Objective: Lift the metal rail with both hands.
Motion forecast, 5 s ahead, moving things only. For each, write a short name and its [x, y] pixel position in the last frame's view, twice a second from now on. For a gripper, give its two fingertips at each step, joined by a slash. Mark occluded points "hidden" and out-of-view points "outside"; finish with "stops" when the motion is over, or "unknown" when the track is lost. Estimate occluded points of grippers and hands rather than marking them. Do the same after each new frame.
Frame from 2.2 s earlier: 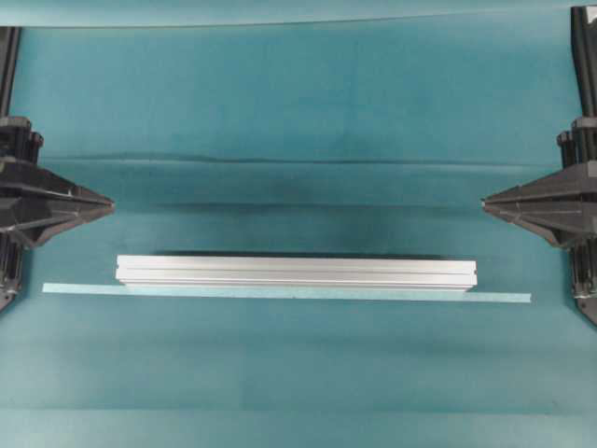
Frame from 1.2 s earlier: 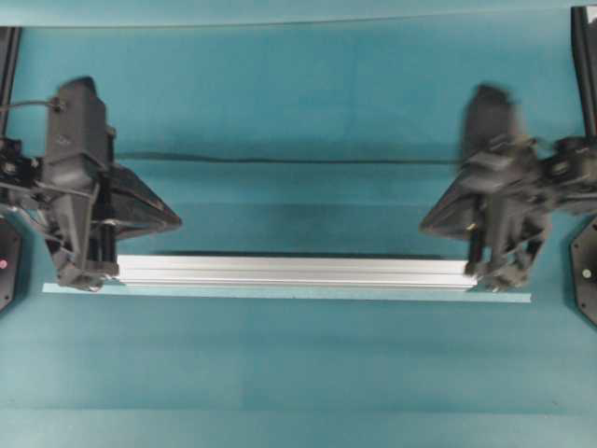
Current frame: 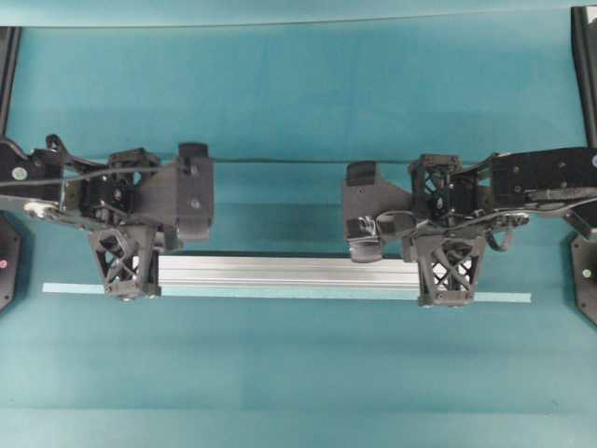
silver metal rail: [296, 273] [296, 273] [296, 273] [296, 273] [296, 273] [296, 273] [296, 273] [295, 272] [295, 265] [297, 249] [298, 235]
robot's left gripper: [195, 246]/[195, 246] [204, 226]/[199, 273] [227, 229]/[222, 287] [235, 241]/[229, 297] [240, 248]/[234, 302] [240, 250]/[235, 300] [237, 268]/[235, 289] [236, 268]/[234, 289] [226, 259]/[225, 281] [228, 245]/[227, 269] [229, 229]/[228, 254]
robot's right gripper: [399, 257]/[399, 254] [385, 287]/[383, 243] [380, 298]/[380, 239] [373, 300]/[373, 242] [371, 307]/[370, 252] [371, 306]/[370, 256] [371, 292]/[371, 269] [372, 293]/[372, 270] [377, 285]/[378, 260] [386, 270]/[387, 244] [390, 257]/[391, 229]

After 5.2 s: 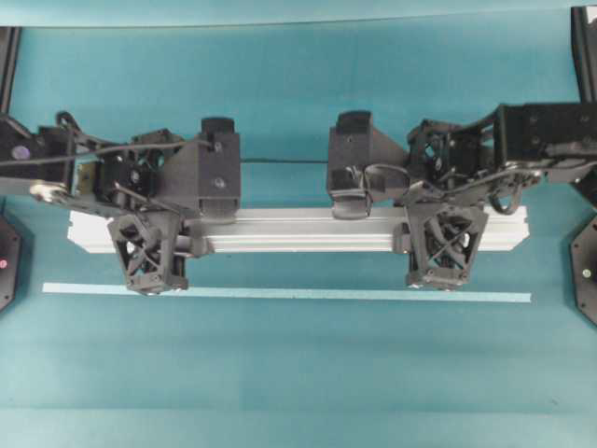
silver metal rail: [298, 230] [299, 207] [299, 183] [299, 162] [299, 163] [303, 193] [301, 226] [304, 246] [302, 258] [300, 265] [298, 270]
robot's left gripper: [227, 224]/[226, 250] [229, 206]/[229, 234] [233, 181]/[233, 212] [235, 162]/[235, 196] [237, 163]/[237, 197] [239, 190]/[239, 220] [238, 220]/[237, 246] [240, 239]/[239, 263] [247, 250]/[246, 272] [241, 256]/[240, 278] [240, 261]/[240, 283]
robot's right gripper: [393, 252]/[393, 224] [400, 239]/[402, 208] [412, 218]/[414, 184] [411, 198]/[415, 161] [411, 198]/[414, 161] [405, 224]/[408, 191] [393, 251]/[396, 222] [391, 266]/[393, 240] [384, 280]/[385, 255] [377, 287]/[378, 262] [375, 290]/[376, 266]

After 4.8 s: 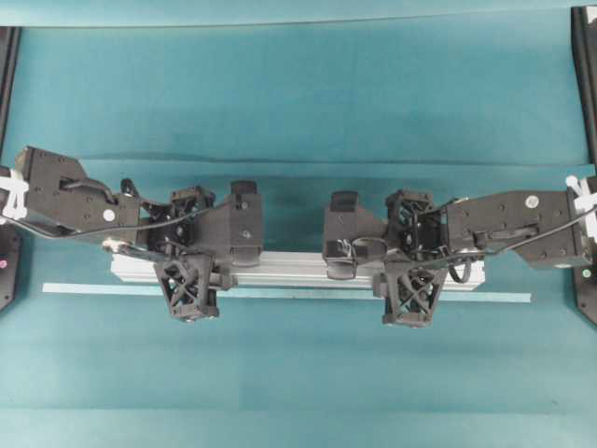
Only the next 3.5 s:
robot's left gripper: [240, 260]/[240, 282] [240, 264]/[240, 285] [239, 266]/[239, 287] [239, 267]/[239, 288] [241, 268]/[241, 289] [244, 268]/[243, 289] [244, 254]/[244, 303] [245, 243]/[245, 296]
robot's right gripper: [376, 289]/[377, 264] [374, 290]/[375, 266] [371, 290]/[373, 266] [371, 290]/[372, 267] [370, 288]/[372, 265] [371, 296]/[373, 259] [368, 302]/[372, 249] [362, 294]/[367, 239]

